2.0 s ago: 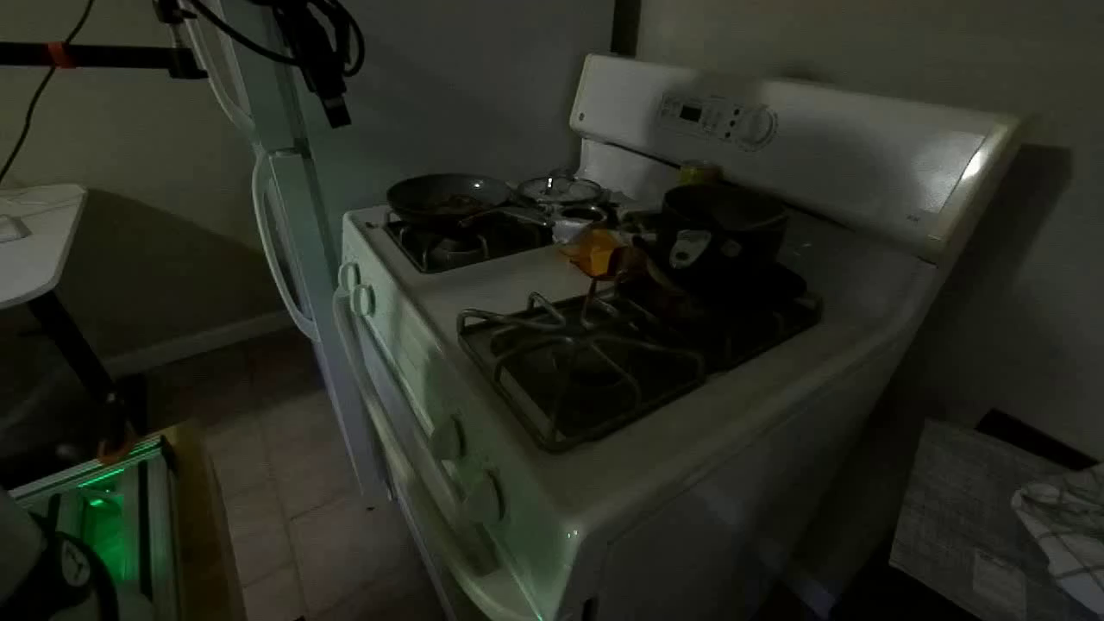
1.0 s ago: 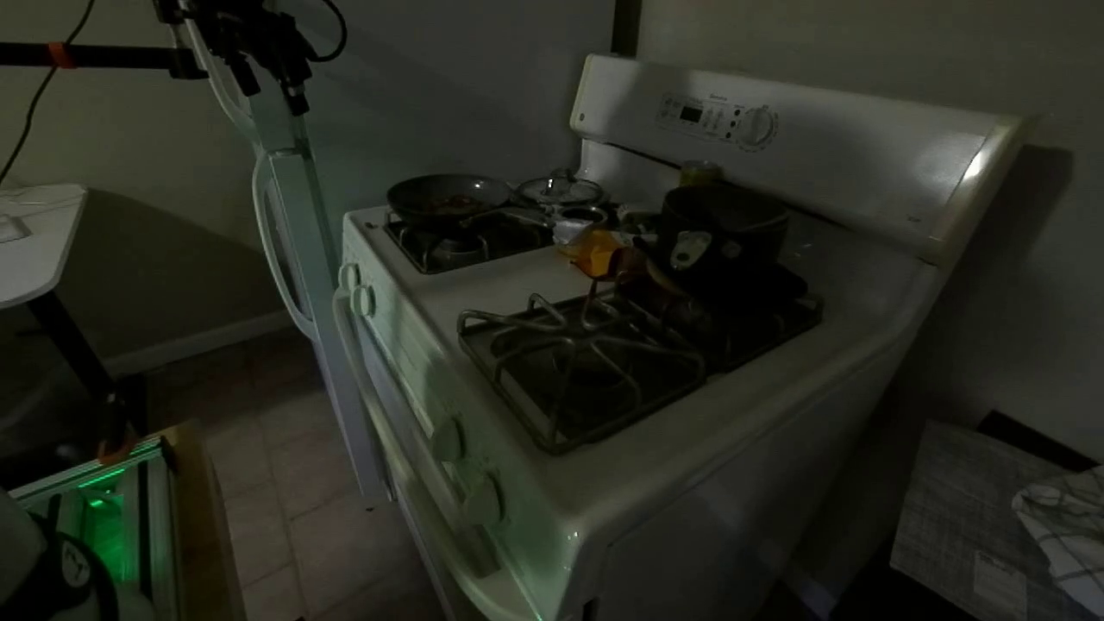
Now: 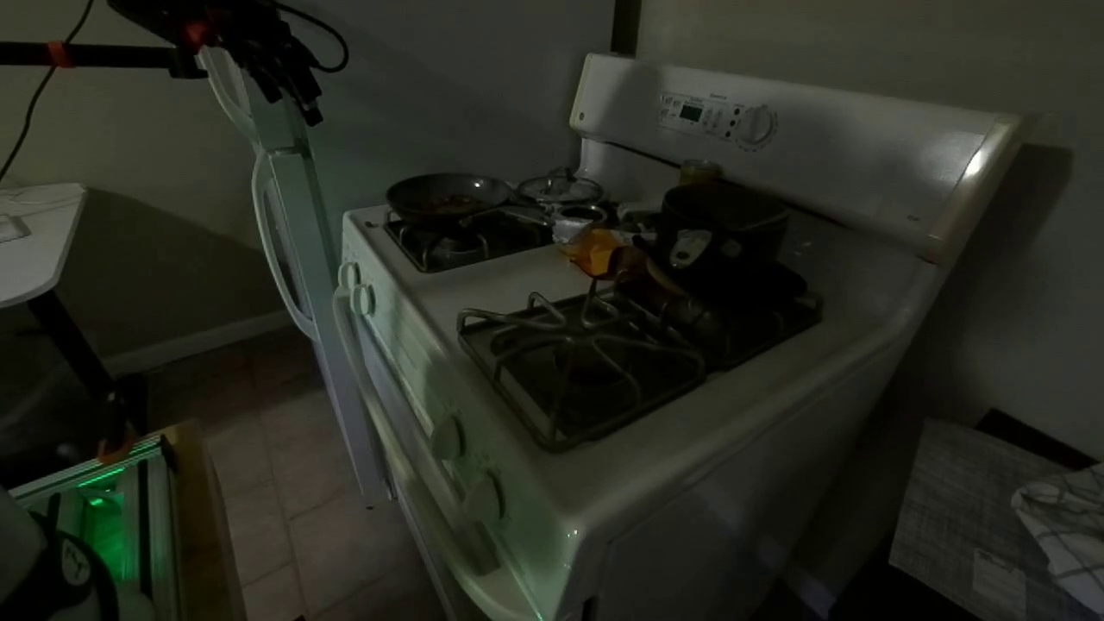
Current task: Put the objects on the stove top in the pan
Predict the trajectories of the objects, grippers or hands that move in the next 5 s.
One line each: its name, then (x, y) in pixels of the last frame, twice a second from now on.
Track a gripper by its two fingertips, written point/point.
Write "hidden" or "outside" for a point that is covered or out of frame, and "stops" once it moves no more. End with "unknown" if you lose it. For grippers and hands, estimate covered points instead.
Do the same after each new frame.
gripper: (316, 122)/(278, 101) (328, 171)/(298, 150) (337, 188)/(311, 166) (340, 190)/(314, 167) (340, 190)/(314, 167) (339, 209)/(317, 183) (343, 215)/(327, 182) (354, 212)/(338, 180) (358, 213)/(341, 181) (372, 222)/(351, 191) (383, 232)/(360, 209)

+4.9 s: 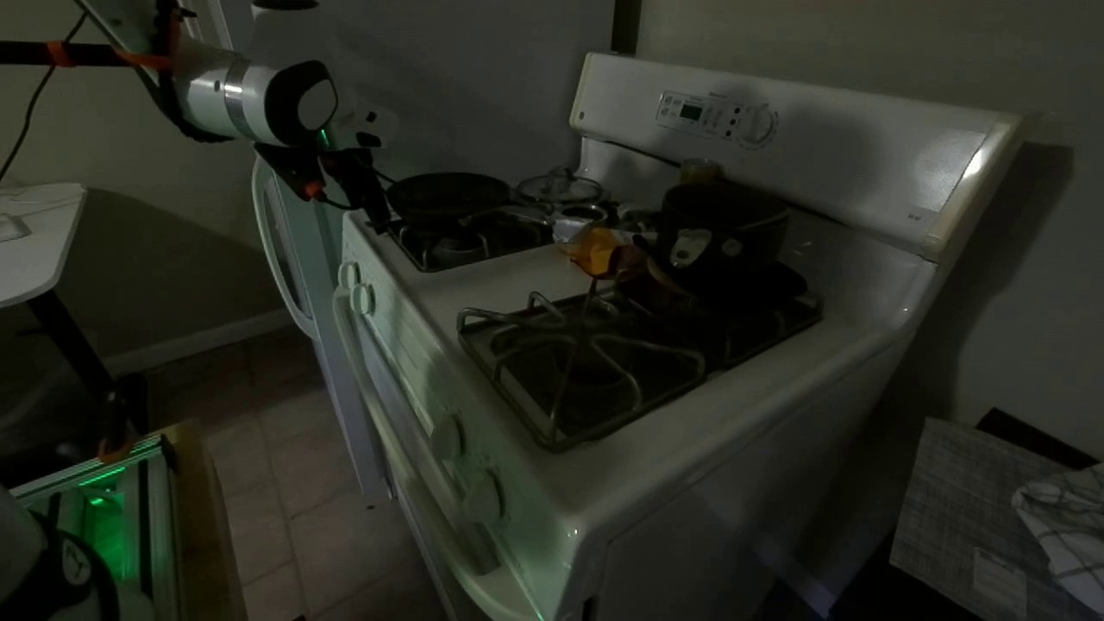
gripper: (383, 231)/(359, 207) (383, 226)/(361, 209) (385, 228)/(367, 218) (381, 226)/(373, 221) (378, 224)/(377, 224) (380, 225)/(378, 223) (386, 227)/(371, 216) (381, 231)/(365, 219) (376, 232)/(369, 221) (375, 227)/(374, 225) (375, 218)/(374, 216)

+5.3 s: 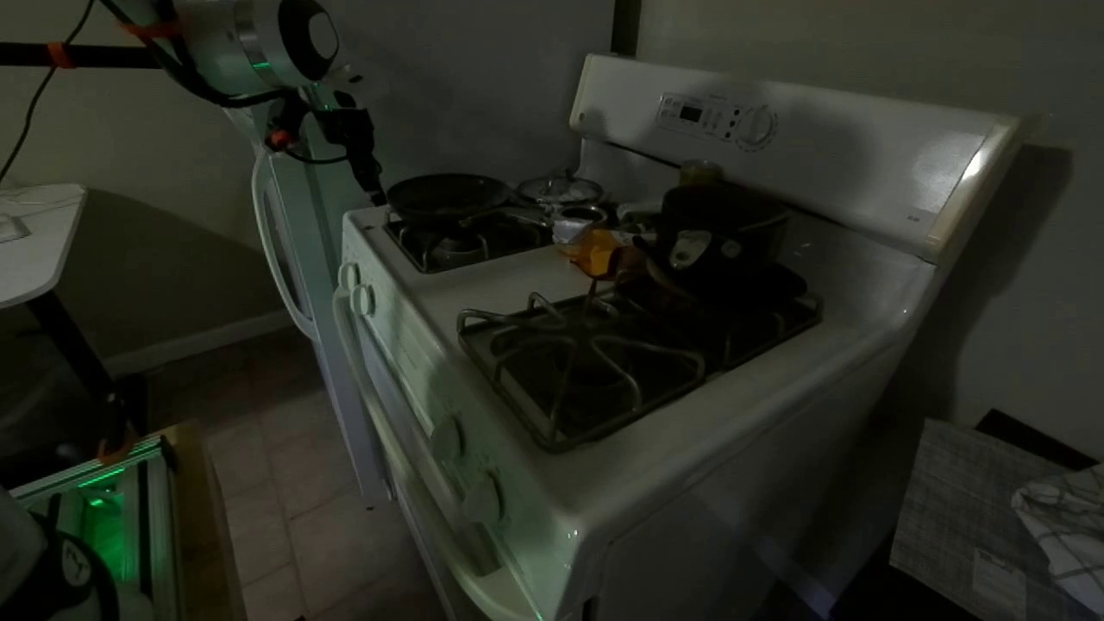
small brown food piece: (380, 200) (387, 174) (417, 178) (433, 195) stops
gripper: (382, 203)/(382, 200) (389, 173)/(389, 170) (423, 166)/(423, 157) (417, 178)/(417, 150) (367, 187)/(364, 154) (367, 206)/(359, 177) (366, 228)/(356, 206) (377, 226)/(368, 213) (376, 227)/(368, 216) stops

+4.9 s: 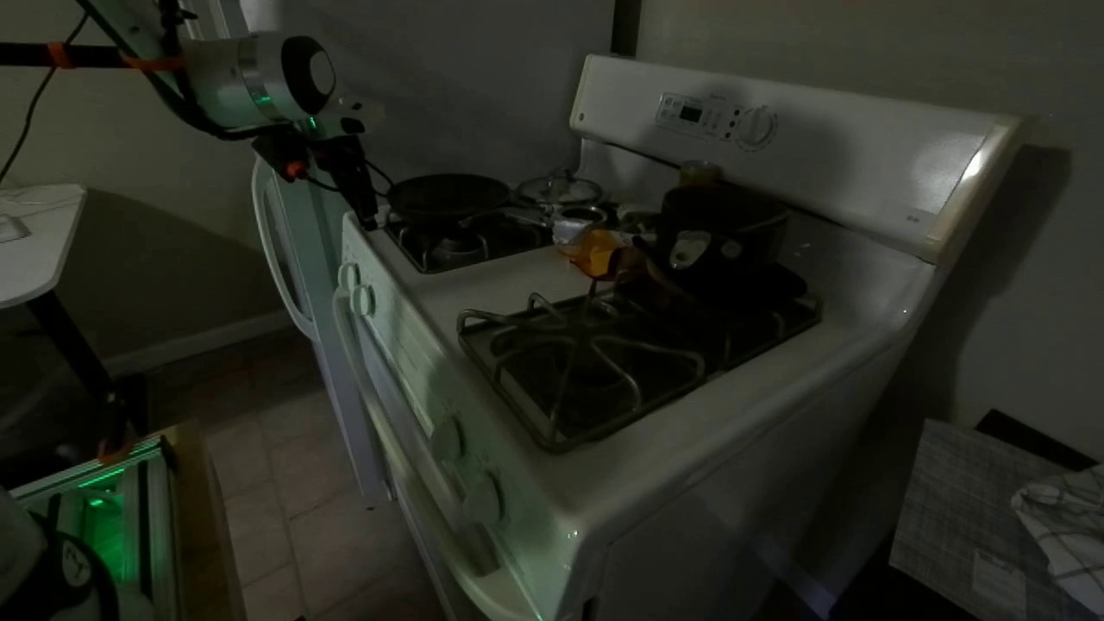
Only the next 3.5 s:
small dark food strip: (369, 224) (370, 223) (385, 207) (403, 171) (430, 162) (451, 189) (452, 200) (452, 200)
gripper: (373, 227)/(368, 223) (372, 226)/(370, 225) (384, 207)/(382, 206) (380, 167)/(379, 165) (439, 159)/(438, 157) (444, 181)/(439, 162) (444, 158)/(434, 123) unknown

